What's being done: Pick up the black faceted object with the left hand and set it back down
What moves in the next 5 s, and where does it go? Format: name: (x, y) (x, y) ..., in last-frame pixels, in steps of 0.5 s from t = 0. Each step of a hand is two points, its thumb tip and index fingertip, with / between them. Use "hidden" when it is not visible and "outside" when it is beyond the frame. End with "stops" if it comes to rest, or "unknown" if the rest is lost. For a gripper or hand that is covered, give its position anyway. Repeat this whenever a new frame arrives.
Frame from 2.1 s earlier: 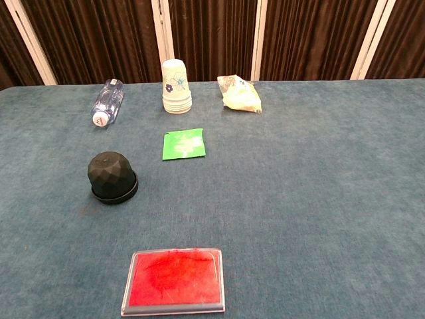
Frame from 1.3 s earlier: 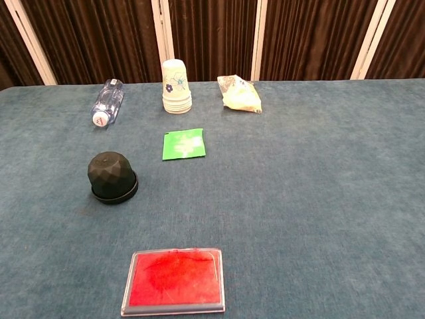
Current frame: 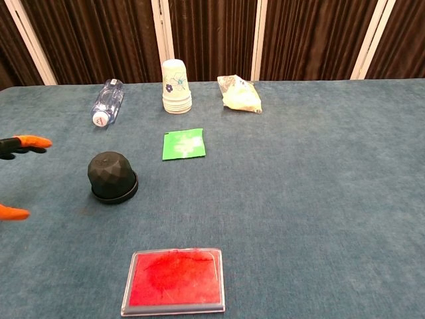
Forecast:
black faceted dice cup: (112, 175) (112, 175) (112, 175) (112, 175) (112, 176) (112, 176) (112, 178) (117, 168) (114, 110) (83, 67) (54, 58)
round black dice cup base: (115, 185) (115, 185) (115, 185) (115, 185) (115, 186) (116, 186) (116, 188) (122, 178) (124, 125) (98, 87) (63, 68)
left robot hand: (28, 214)/(50, 144) (64, 208)/(79, 139) (95, 214)/(108, 146) (108, 209)/(113, 145) (115, 208)/(119, 144) (116, 211)/(119, 147) (116, 207)/(119, 148) (121, 198)/(119, 146) (123, 145)/(110, 88) (94, 99)/(80, 48) (54, 94)/(75, 35)

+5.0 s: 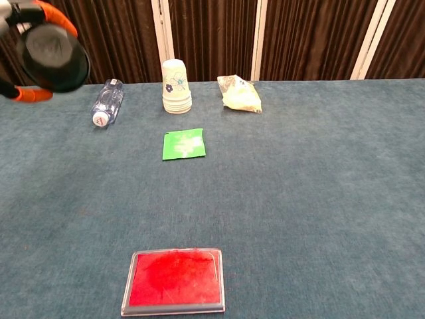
black faceted dice cup: (52, 57) (50, 129) (65, 94) (84, 77) (65, 56) (47, 46) (77, 96) (76, 88) (41, 49) (54, 60) (59, 114)
round black dice cup base: (61, 67) (60, 144) (76, 110) (106, 91) (84, 71) (60, 57) (94, 118) (95, 114) (50, 62) (74, 84) (76, 138)
left robot hand: (51, 94)/(75, 34) (54, 157)/(48, 110) (76, 126)/(63, 72) (84, 80)/(83, 63) (66, 78)/(73, 36) (51, 94)/(75, 16) (81, 127)/(71, 81) (70, 123)/(68, 70) (42, 99)/(68, 20) (67, 118)/(66, 22) (52, 147)/(52, 92)

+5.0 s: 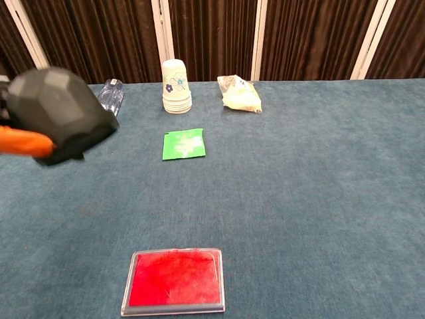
black faceted dice cup: (59, 114) (46, 81) (53, 112) (64, 140) (77, 161) (82, 176) (83, 177) (85, 178) (86, 176) (103, 164) (123, 169)
round black dice cup base: (76, 138) (61, 100) (63, 126) (71, 152) (82, 171) (86, 185) (88, 187) (89, 188) (91, 186) stops
left robot hand: (52, 147)/(52, 92) (51, 123)/(58, 56) (59, 150)/(71, 90) (67, 173)/(75, 116) (78, 191)/(85, 138) (82, 204)/(90, 153) (82, 204)/(97, 154) (81, 188)/(95, 139) (80, 188)/(94, 144) (98, 178)/(110, 137) (124, 187)/(134, 146)

